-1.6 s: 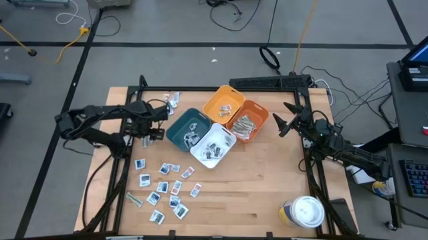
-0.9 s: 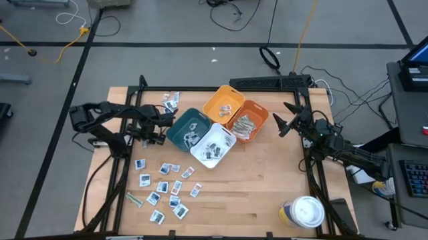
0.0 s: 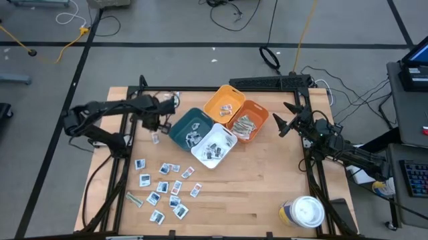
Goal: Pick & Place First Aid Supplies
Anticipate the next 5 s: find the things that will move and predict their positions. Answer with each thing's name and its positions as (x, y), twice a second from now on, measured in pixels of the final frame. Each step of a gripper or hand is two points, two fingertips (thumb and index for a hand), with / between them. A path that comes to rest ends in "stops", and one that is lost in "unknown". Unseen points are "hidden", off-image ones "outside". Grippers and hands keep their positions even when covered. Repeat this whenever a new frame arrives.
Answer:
green-printed bandage strip: (152, 126) (176, 122) (199, 118) (223, 115) (230, 120) (238, 125) (241, 127) stops
robot's left gripper: (151, 129)/(151, 129) (164, 110)/(164, 110) (196, 109)/(196, 109) (226, 110)/(226, 110) (244, 123)/(244, 123) (242, 124)/(242, 127) (233, 112)/(236, 124) (207, 109)/(210, 121) (181, 144)/(180, 158) (148, 181)/(144, 195) (138, 187)/(135, 200)

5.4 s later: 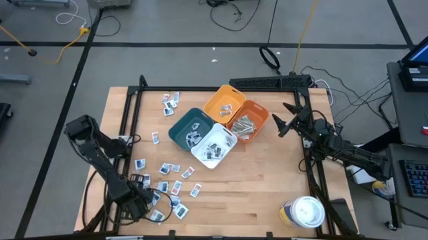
green-printed bandage strip: hidden hidden hidden hidden hidden hidden (198, 117) (225, 121) (240, 123) stops
robot's left gripper: (137, 193)/(133, 205) (140, 195)/(138, 202) (140, 194)/(140, 194) (137, 181)/(137, 181) (156, 160)/(156, 160) (165, 130)/(165, 130) (204, 117)/(204, 117) (231, 119)/(231, 119) (244, 121)/(244, 121) (243, 118)/(245, 125) (237, 112)/(242, 123)

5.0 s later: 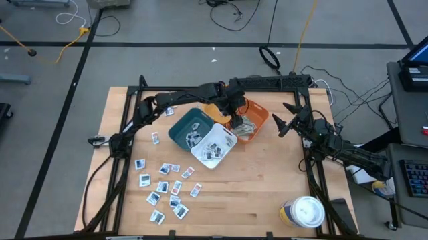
robot's left gripper: (237, 112)/(242, 123) (211, 108)/(219, 118) (194, 111)/(202, 122) (174, 104)/(184, 112) (161, 98)/(173, 105) (162, 107)/(174, 113) (164, 112)/(175, 116) (168, 115)/(170, 116) (166, 119)/(166, 119) (160, 122)/(160, 122) (175, 118)/(175, 118)

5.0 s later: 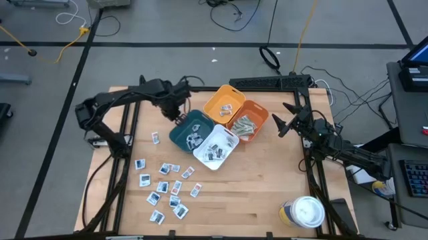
robot's left gripper: (175, 118)/(175, 118) (187, 118)/(187, 118) (188, 133)/(188, 133) (187, 135)/(188, 137) (186, 130)/(192, 141) (184, 114)/(190, 124) (173, 99)/(180, 106) (170, 105)/(178, 111) (169, 112)/(174, 116) (175, 115)/(175, 116) (176, 104)/(176, 104)

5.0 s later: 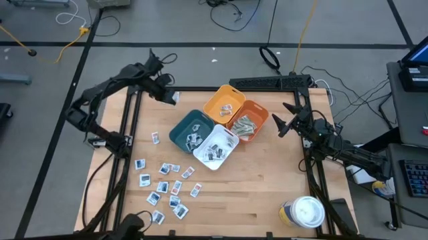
robot's left gripper: (176, 104)/(176, 104) (177, 108)/(177, 108) (177, 123)/(177, 123) (200, 137)/(200, 137) (212, 143)/(212, 143) (213, 145)/(213, 148) (211, 135)/(214, 149) (201, 107)/(207, 119) (182, 85)/(191, 93) (168, 78)/(178, 83) (173, 90)/(183, 94)

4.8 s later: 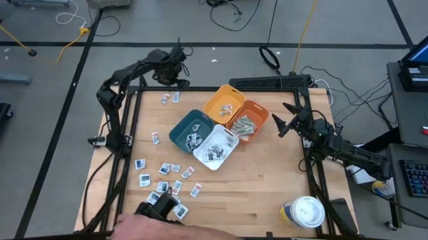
small white ointment packet: (176, 97) (176, 97) hidden hidden hidden hidden hidden hidden (222, 111) stops
human hand: (112, 236)/(120, 217) (122, 237)/(126, 223) (123, 237)/(127, 223) (121, 238)/(125, 225) outside outside outside outside outside outside (171, 239)/(165, 229)
robot's left gripper: (170, 87)/(180, 91) (173, 96)/(182, 99) (174, 100)/(179, 102) (177, 102)/(177, 102) (175, 90)/(175, 90) (186, 85)/(186, 85) (210, 95)/(210, 95) (217, 105)/(217, 105) (217, 109)/(218, 110) (215, 101)/(220, 111) (206, 90)/(214, 99)

